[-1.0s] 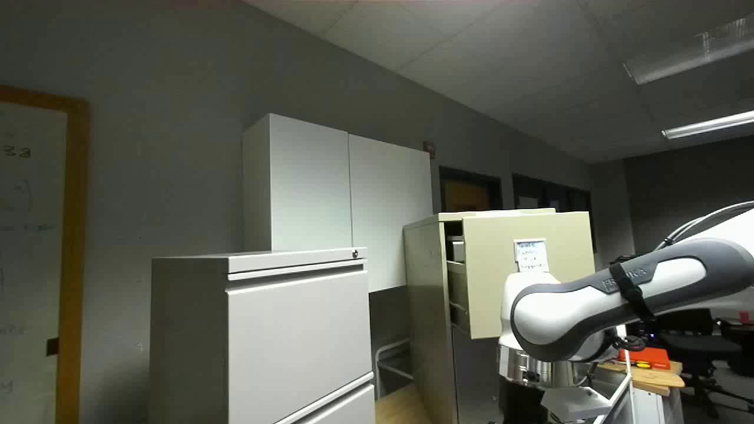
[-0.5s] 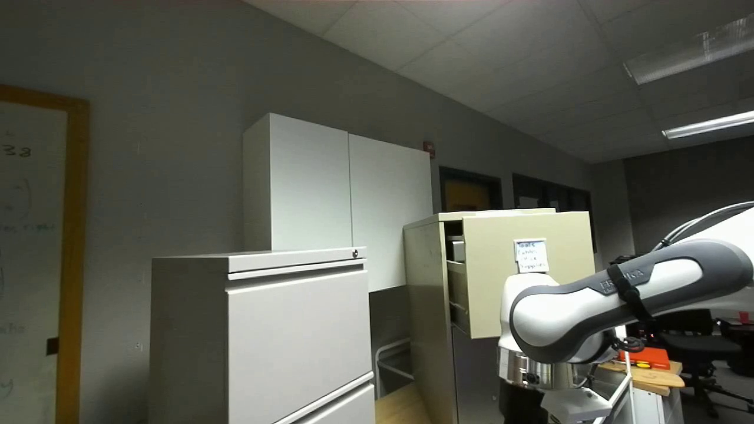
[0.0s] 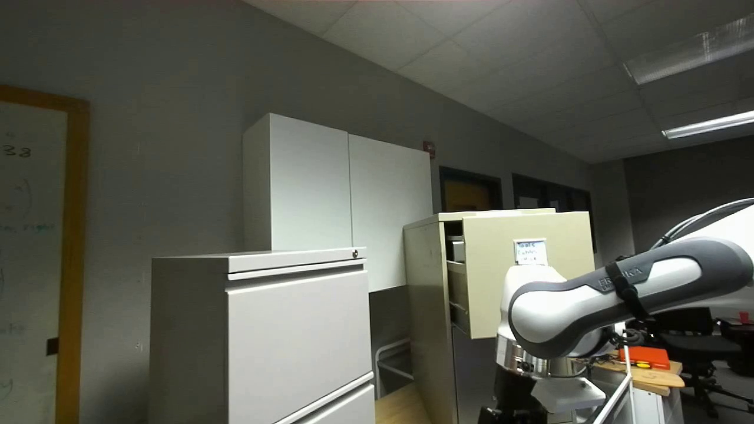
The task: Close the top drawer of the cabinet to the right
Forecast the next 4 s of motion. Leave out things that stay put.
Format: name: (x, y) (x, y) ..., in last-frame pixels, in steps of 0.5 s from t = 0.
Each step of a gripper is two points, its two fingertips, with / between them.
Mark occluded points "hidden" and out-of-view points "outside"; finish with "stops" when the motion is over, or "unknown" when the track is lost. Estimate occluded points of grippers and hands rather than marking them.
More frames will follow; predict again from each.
black robot gripper: outside outside outside (511, 282)/(522, 299) (503, 261)/(514, 271) (495, 242)/(505, 244) (480, 252)/(490, 253) (471, 256)/(480, 257) (467, 257)/(475, 258)

